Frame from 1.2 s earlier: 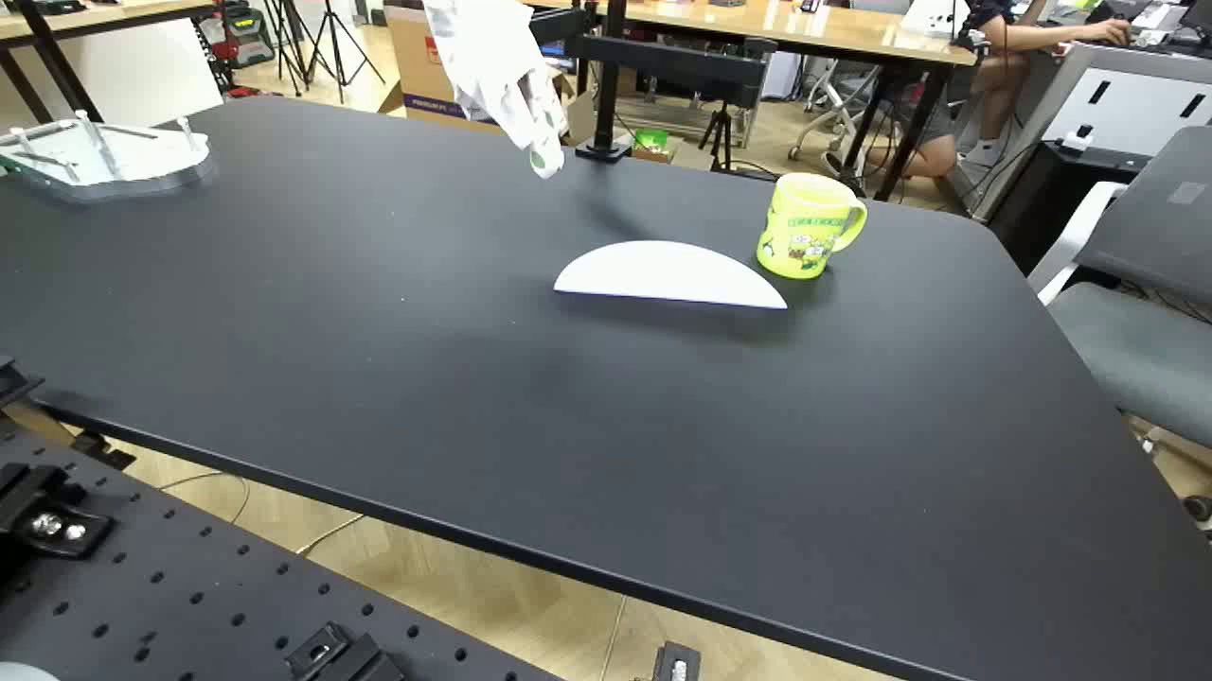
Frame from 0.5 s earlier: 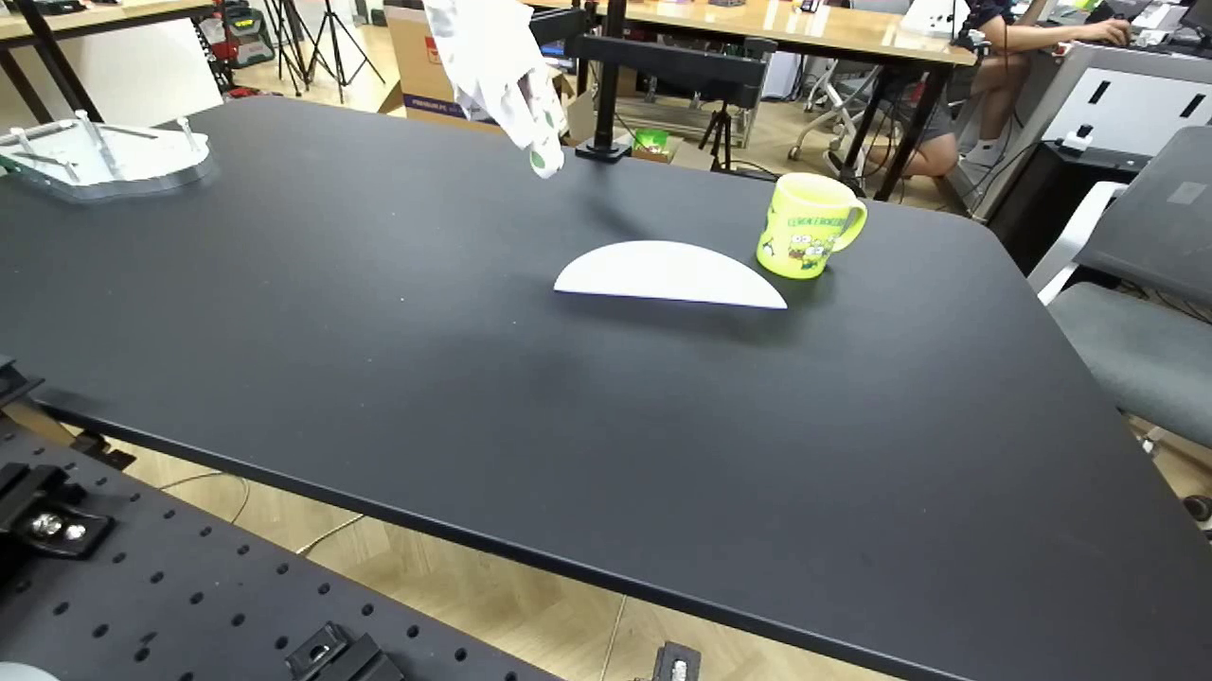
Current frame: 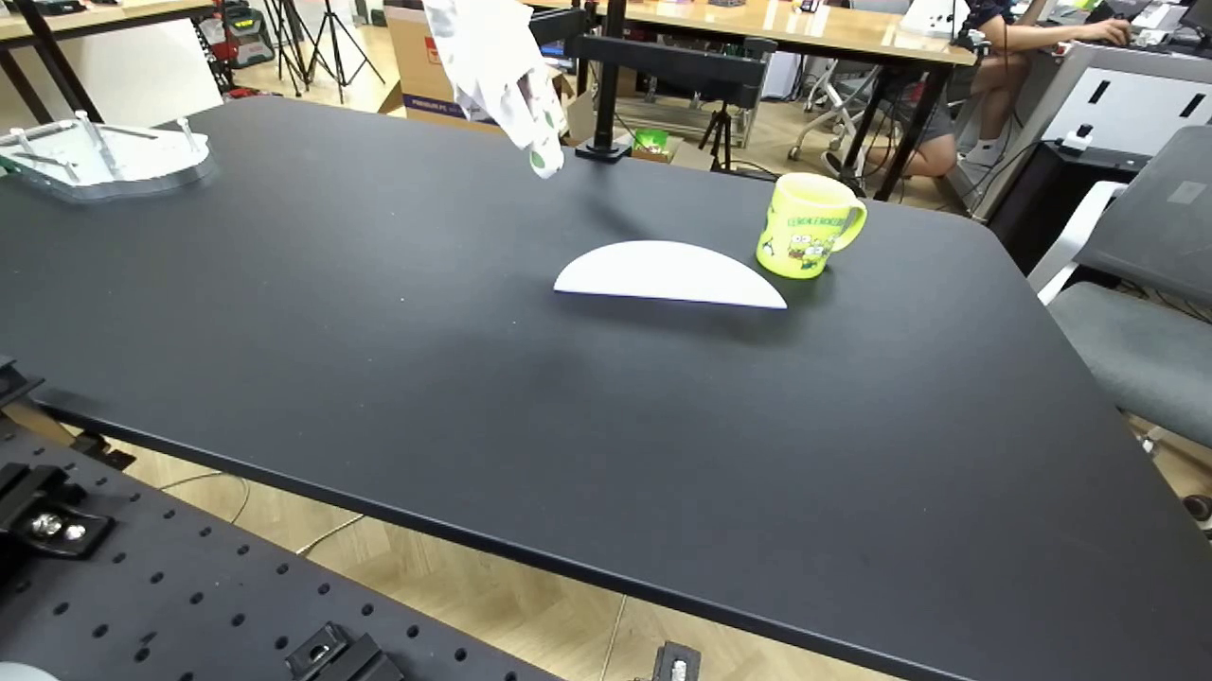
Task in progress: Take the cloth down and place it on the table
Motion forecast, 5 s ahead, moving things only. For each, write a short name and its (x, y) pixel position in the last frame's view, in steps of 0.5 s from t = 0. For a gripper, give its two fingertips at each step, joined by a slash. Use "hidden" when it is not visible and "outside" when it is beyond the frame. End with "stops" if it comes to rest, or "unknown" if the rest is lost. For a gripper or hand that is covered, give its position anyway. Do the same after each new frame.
white cloth with leaf print: (494, 64) (494, 64) (494, 64) (494, 64) (493, 65) (489, 66) (476, 63) (425, 55) (474, 74) (540, 106) (602, 140)

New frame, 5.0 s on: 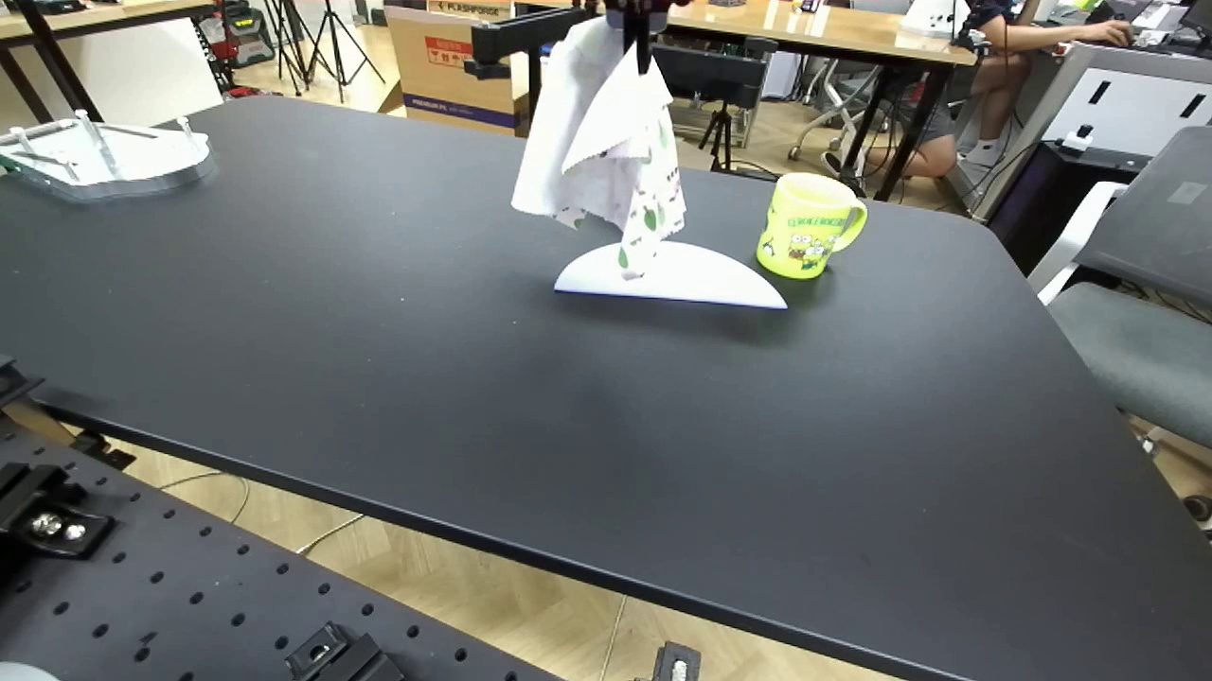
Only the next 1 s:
white cloth with leaf print: (602, 140) (611, 288) (612, 299)
black robot gripper: (629, 70)/(642, 74) (620, 77)/(686, 85) (586, 74)/(714, 85)

